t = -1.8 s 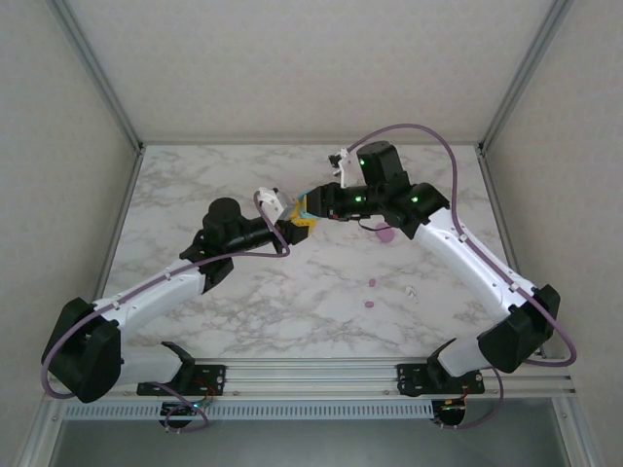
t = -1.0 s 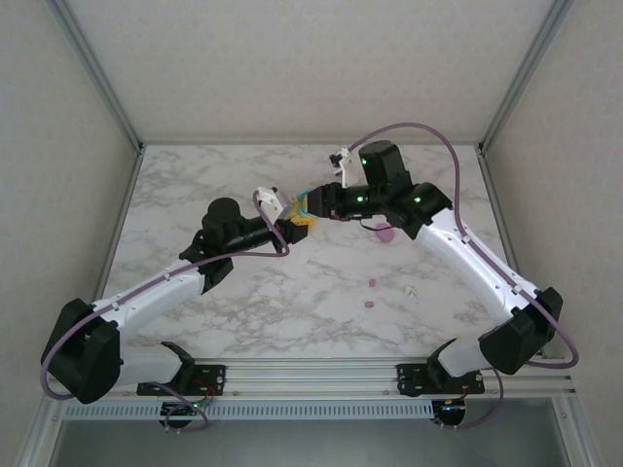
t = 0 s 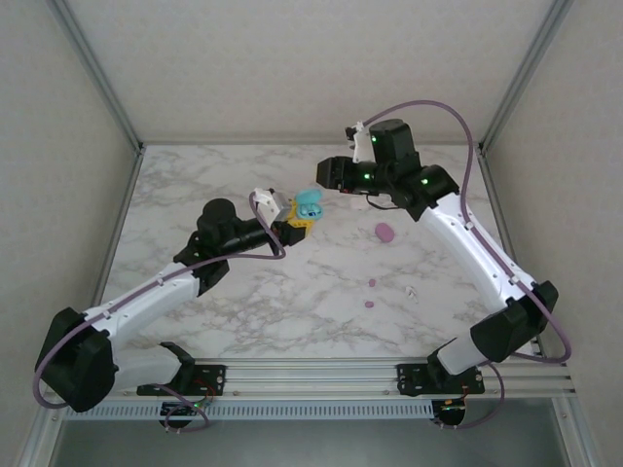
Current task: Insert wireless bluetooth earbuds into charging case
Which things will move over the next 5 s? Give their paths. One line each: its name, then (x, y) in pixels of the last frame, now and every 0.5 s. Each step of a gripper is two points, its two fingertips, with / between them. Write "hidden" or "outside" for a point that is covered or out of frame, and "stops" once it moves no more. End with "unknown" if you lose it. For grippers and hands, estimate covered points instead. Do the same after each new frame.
teal charging case: (309, 206) (309, 207) (309, 206) (310, 204) (310, 205) (310, 206) (308, 198) (302, 219) (292, 227) stops
robot's left gripper: (307, 207)/(313, 218) (306, 207)/(312, 218) (307, 202)/(313, 213) (308, 199)/(314, 210) (308, 200)/(314, 211) (307, 199)/(316, 214) (292, 197)/(308, 218) (237, 190)/(273, 210) (223, 195)/(261, 211) (211, 195)/(249, 199) (218, 195)/(255, 198)
robot's right gripper: (315, 172)/(327, 174) (305, 185)/(317, 186) (309, 196)/(317, 201) (307, 197)/(310, 202) (308, 198)/(311, 204) (310, 199)/(311, 202) (310, 192)/(312, 195) (309, 211)/(313, 215) (287, 218)/(291, 221) (291, 222)/(300, 227) (314, 212)/(330, 217)

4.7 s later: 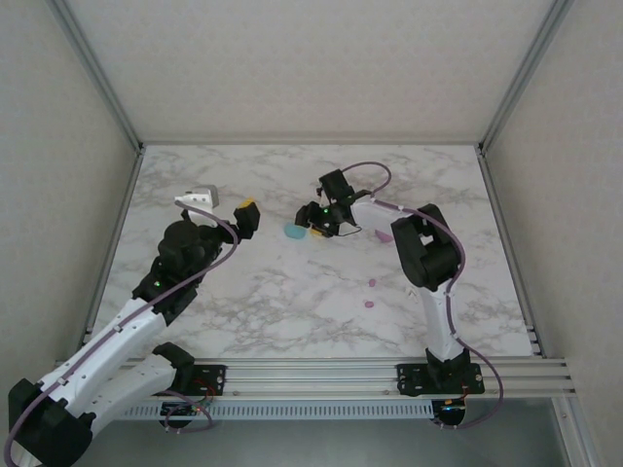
pink charging case: (385, 233) (385, 233) (385, 233) (385, 233) (383, 233) (382, 233) (381, 233) (381, 233) (370, 225) (348, 210) (337, 206)
robot's left gripper: (212, 195)/(250, 198) (223, 196)/(259, 200) (238, 193)/(272, 197) (241, 194)/(274, 199) (240, 193)/(273, 198) (238, 193)/(272, 197) (232, 202)/(266, 206) (235, 203)/(269, 207) (235, 201)/(269, 205) (276, 173)/(297, 174) (321, 187)/(337, 190)
robot's right gripper: (297, 223)/(310, 229) (339, 203)/(356, 207) (376, 221)/(394, 222) (375, 233)/(392, 230) (374, 233)/(390, 230) (376, 224)/(393, 224) (375, 226)/(392, 227) (373, 234)/(388, 230) (374, 237)/(385, 233) (339, 214)/(345, 203) (332, 219)/(336, 206)

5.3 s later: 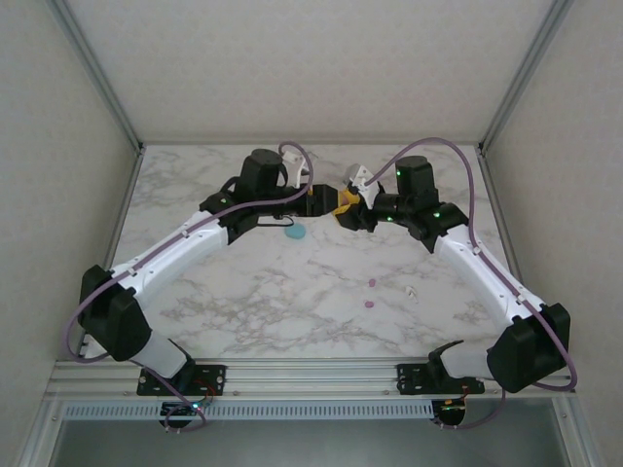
pink charging case: (337, 202) (341, 199) (336, 187) (337, 183) (337, 182) (335, 180) (331, 183) (328, 189) (325, 197) stops
robot's left gripper: (329, 197)/(343, 199) (338, 194)/(341, 194) (333, 183)/(336, 181) (333, 181)/(335, 178) (332, 180)/(335, 178) (330, 179)/(334, 175) (318, 179)/(330, 177) (303, 199)/(311, 221) (314, 198)/(319, 221) (318, 193)/(322, 215) (319, 194)/(323, 215)
robot's right gripper: (331, 210)/(336, 197) (332, 211)/(340, 193) (340, 204)/(351, 184) (334, 195)/(343, 177) (333, 193)/(341, 175) (333, 190)/(338, 177) (332, 194)/(336, 183) (330, 203)/(332, 191) (329, 210)/(329, 198) stops

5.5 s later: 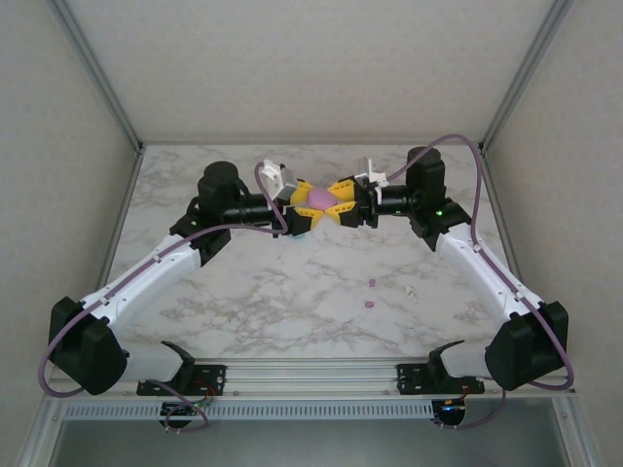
pink charging case: (322, 198) (323, 197) (323, 197) (323, 197) (324, 197) (324, 197) (324, 197) (324, 197) (312, 190) (303, 190) (302, 190)
robot's left gripper: (319, 193)/(323, 212) (322, 195)/(324, 209) (321, 194)/(325, 212) (322, 193)/(325, 210) (322, 193)/(325, 211) (322, 195)/(325, 209) (321, 196)/(324, 209) (322, 199)/(325, 211) (309, 193)/(314, 203) (299, 193)/(306, 203) (297, 194)/(303, 204)
robot's right gripper: (326, 210)/(326, 197) (327, 210)/(327, 196) (326, 209)/(327, 195) (327, 209)/(328, 195) (327, 209)/(328, 195) (327, 211)/(329, 193) (330, 206)/(333, 185) (330, 185)/(339, 166) (360, 167)/(379, 161) (375, 250)/(385, 254) (367, 276)/(376, 282)

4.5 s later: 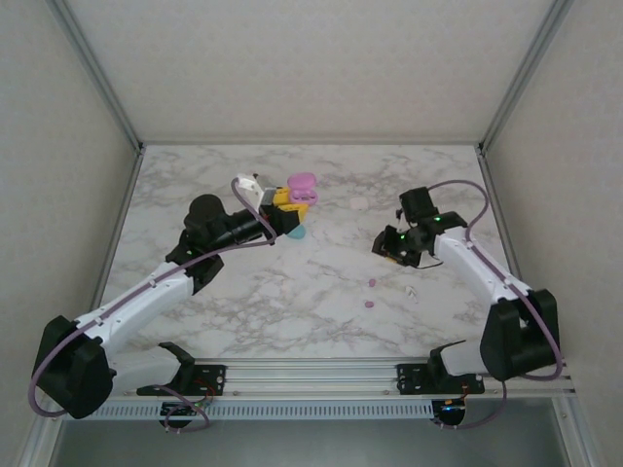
robot's right gripper: (375, 251)/(385, 255) (366, 276)/(376, 282) (364, 279)/(373, 284) (362, 279)/(371, 284) (358, 273)/(367, 277) (362, 268)/(372, 273) (359, 270)/(368, 274) (357, 268)/(366, 271) stops

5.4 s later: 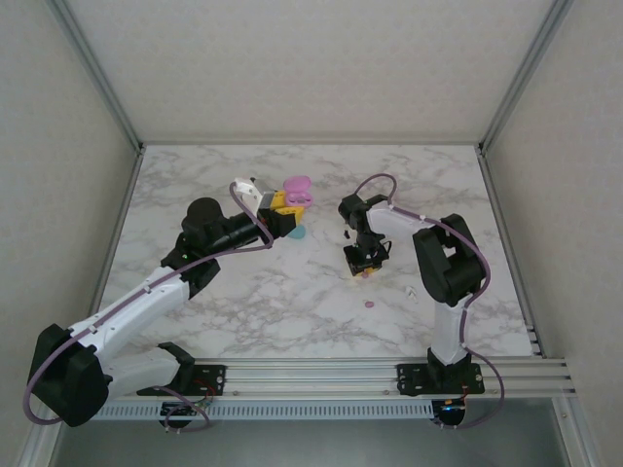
pink charging case: (298, 192) (298, 192) (298, 192) (292, 189) (290, 195) (303, 198) (310, 200) stops
pink earbud: (365, 274) (367, 275) (368, 274) (350, 243) (334, 216) (326, 208) (322, 204) stops
robot's left gripper: (294, 196)/(301, 205) (294, 196)/(301, 205) (294, 196)/(301, 205) (289, 193)/(296, 202) (287, 198)/(294, 207) (299, 205)/(305, 215) (307, 202)/(312, 213) (308, 201)/(313, 212) (308, 200)/(313, 211) (308, 200)/(313, 211) (300, 193)/(307, 204)
robot's right gripper: (357, 274)/(365, 272) (361, 274)/(367, 272) (362, 273)/(368, 272) (345, 239)/(350, 240) (331, 211)/(334, 213) (323, 198)/(326, 200) (318, 196)/(320, 197) (317, 195)/(321, 196) (315, 195)/(319, 196) (314, 196)/(320, 197) (326, 197)/(339, 197)

